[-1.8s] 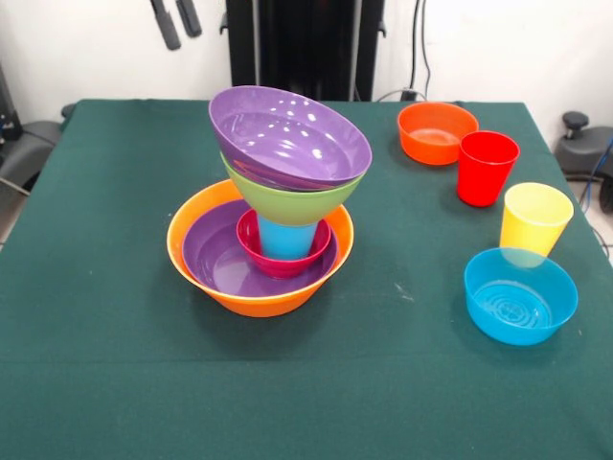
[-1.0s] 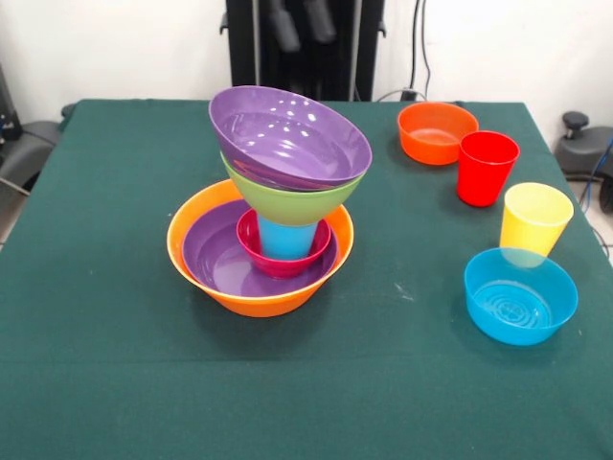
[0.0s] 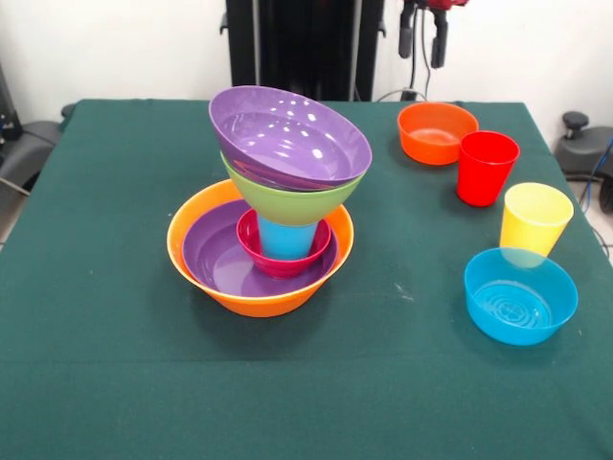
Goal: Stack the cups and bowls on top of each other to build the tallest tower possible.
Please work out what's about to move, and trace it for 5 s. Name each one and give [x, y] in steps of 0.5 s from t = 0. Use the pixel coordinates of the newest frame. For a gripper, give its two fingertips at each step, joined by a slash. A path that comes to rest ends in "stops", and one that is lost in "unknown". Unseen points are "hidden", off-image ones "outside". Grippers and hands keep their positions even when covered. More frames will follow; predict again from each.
small orange bowl: [438, 132] [438, 132] [438, 132] [438, 132] [438, 132] [438, 132] [438, 132] [435, 131] [425, 128] [423, 137] [424, 146]
robot gripper: [404, 57]/[437, 66] [377, 61]/[401, 74] [351, 79]/[367, 92] [364, 94]/[378, 105] [373, 81]/[385, 97] [379, 79]/[392, 96] [389, 83]/[402, 100] [392, 88]/[406, 104] [395, 91]/[409, 108] [401, 94]/[416, 110] [396, 98]/[411, 114]

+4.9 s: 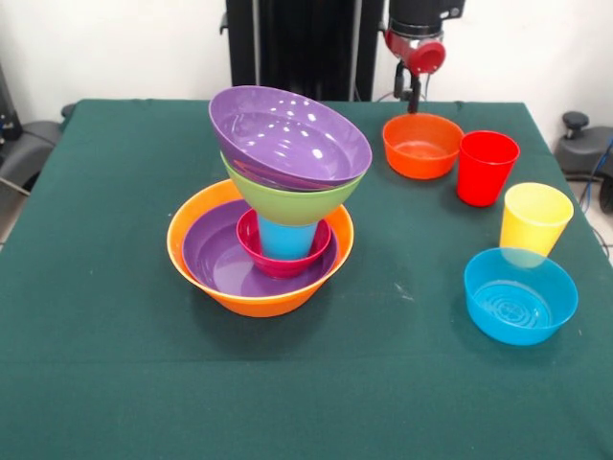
small orange bowl: [422, 146] [428, 149] [429, 150] [429, 150] [429, 150] [429, 149] [431, 140] [429, 135] [431, 133] [441, 138] [443, 147]
robot gripper: [397, 97]/[413, 113] [391, 104]/[405, 120] [389, 106]/[403, 121] [385, 108]/[398, 122] [386, 111]/[398, 127] [389, 122]/[401, 137] [390, 139]/[402, 155] [392, 151]/[396, 159] [393, 151]/[397, 160] [399, 143]/[403, 147] [396, 130]/[399, 136]

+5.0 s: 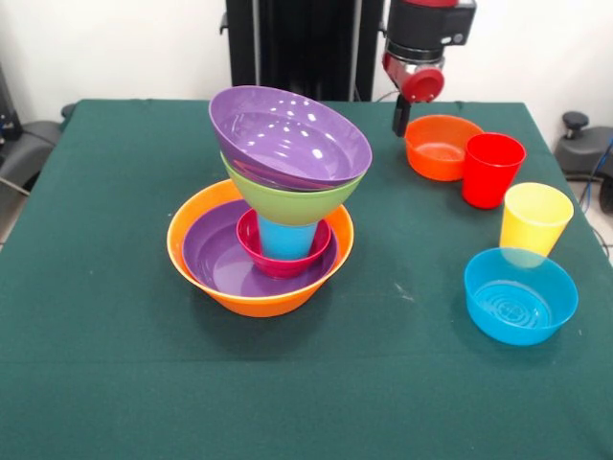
small orange bowl: [443, 147] [443, 147] [443, 147] [443, 147] [443, 147] [443, 147] [443, 147] [438, 127] [424, 118] stops
robot gripper: [396, 130]/[399, 136] [385, 123]/[397, 141] [385, 125]/[398, 143] [375, 121]/[393, 136] [371, 106]/[394, 120] [385, 104]/[413, 117] [408, 116]/[439, 127] [395, 125]/[424, 134] [383, 126]/[408, 137] [380, 126]/[403, 138] [379, 127]/[400, 137]

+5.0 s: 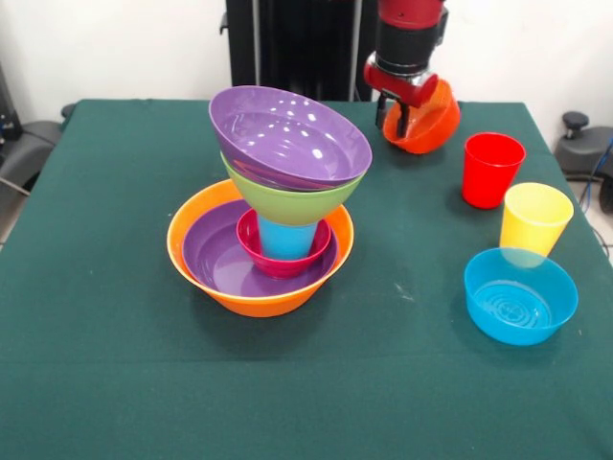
small orange bowl: [421, 117] [418, 138] [388, 132] [405, 126] [425, 107] [447, 67] [433, 26] [377, 27] [337, 48] [314, 77] [306, 91]
robot gripper: [379, 127]/[400, 137] [377, 121]/[387, 126] [357, 104]/[365, 110] [370, 101]/[379, 106] [387, 82]/[397, 87] [412, 40]/[421, 45] [399, 0]/[408, 3] [346, 0]/[354, 0] [308, 15]/[315, 21] [284, 45]/[291, 52] [278, 58]/[285, 66]

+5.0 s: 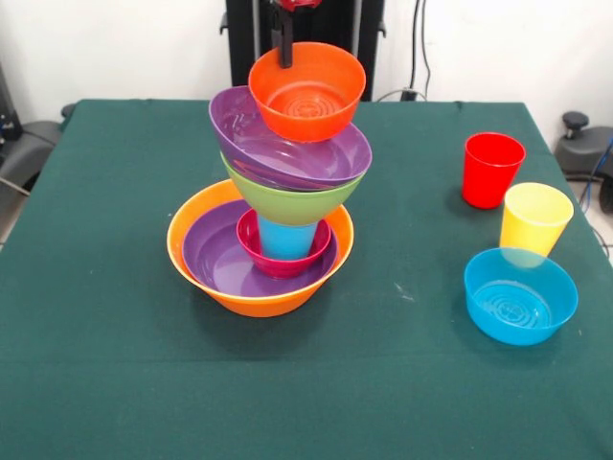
small orange bowl: [306, 91] [307, 108] [301, 117] [290, 115] [283, 118] [278, 120] [286, 129] [252, 132] [228, 149] [217, 155] [217, 155]
shallow purple bowl: [289, 140] [289, 140] [288, 139] [284, 137] [285, 140] [287, 141] [290, 135] [256, 132] [230, 147] [219, 153] [219, 153]
green bowl: [292, 178] [292, 178] [292, 177] [288, 173] [290, 176] [290, 176] [289, 168] [260, 159] [243, 172] [237, 177] [237, 177]
robot gripper: [278, 58]/[285, 66] [279, 77]/[286, 84] [274, 84]/[282, 93] [258, 83]/[265, 92] [251, 86]/[259, 95] [247, 87]/[255, 97] [246, 97]/[261, 112] [239, 98]/[252, 113] [239, 97]/[250, 110] [239, 92]/[248, 103] [243, 90]/[263, 101]

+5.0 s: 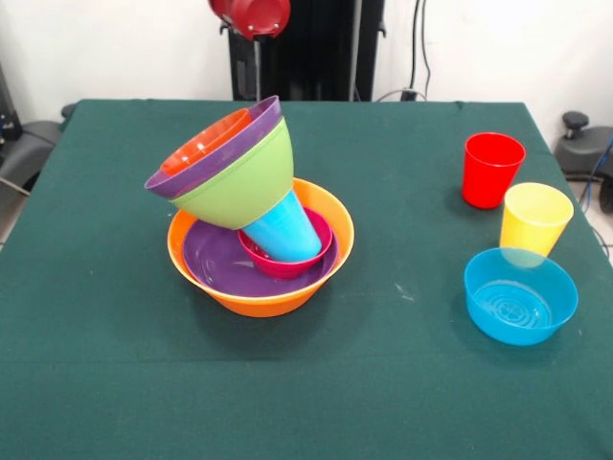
small orange bowl: [217, 155] [231, 149] hidden hidden hidden hidden hidden hidden hidden hidden hidden
shallow purple bowl: [219, 153] [234, 149] [265, 145] [260, 147] stops
green bowl: [237, 177] [248, 172] [270, 173] [265, 174] stops
blue cup: [281, 225] [284, 226] [283, 241] stops
small magenta bowl: [285, 241] [286, 242] [284, 254] stops
robot gripper: [243, 90]/[263, 101] [275, 99]/[285, 109] [283, 103]/[306, 120] [283, 105]/[306, 122] [270, 104]/[291, 121] [257, 99]/[277, 114] [240, 90]/[260, 103] [237, 91]/[257, 101] [257, 106]/[283, 106] [265, 109]/[292, 109] [252, 107]/[277, 109]

